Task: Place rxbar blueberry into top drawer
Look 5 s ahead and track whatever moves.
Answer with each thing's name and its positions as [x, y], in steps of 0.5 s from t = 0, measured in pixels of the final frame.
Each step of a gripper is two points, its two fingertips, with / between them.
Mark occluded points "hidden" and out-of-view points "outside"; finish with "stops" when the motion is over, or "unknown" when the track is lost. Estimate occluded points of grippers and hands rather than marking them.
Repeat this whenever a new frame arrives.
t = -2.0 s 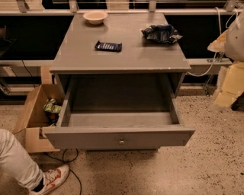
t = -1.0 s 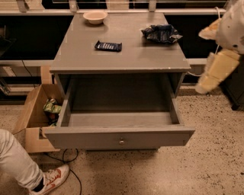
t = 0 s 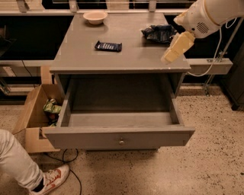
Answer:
robot gripper: [164, 61]/[175, 20] [153, 57]/[167, 18] [136, 50]/[154, 15] [125, 49]/[144, 17] [121, 51]/[140, 21] [117, 53]/[137, 26] [114, 57]/[135, 32] [110, 55]/[131, 31] [107, 54]/[125, 33] [103, 54]/[119, 35] [101, 53]/[117, 36]

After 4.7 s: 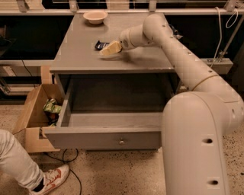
blue rxbar snack bar: [108, 46] [108, 46] [108, 46] [109, 46] [113, 43] [113, 44] [110, 46] [103, 53] [95, 64] [96, 80] [101, 90]
robot gripper: [101, 54]/[117, 36] [101, 53]/[117, 37] [101, 53]/[116, 38] [106, 48]/[110, 43] [111, 45]/[114, 40] [111, 46]/[114, 41] [108, 49]/[112, 42] [102, 55]/[106, 46] [94, 67]/[98, 56] [95, 83]/[99, 72] [99, 94]/[104, 83]

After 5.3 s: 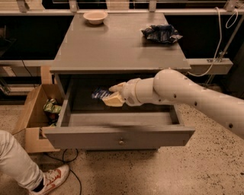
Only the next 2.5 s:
blue rxbar snack bar: [106, 96] [113, 100] [116, 103] [116, 103] [118, 106] [119, 109]
robot gripper: [103, 100]/[109, 90] [110, 103]/[117, 94] [113, 106]/[120, 98] [113, 106]/[120, 98] [114, 106]/[122, 97] [114, 106]/[124, 96]

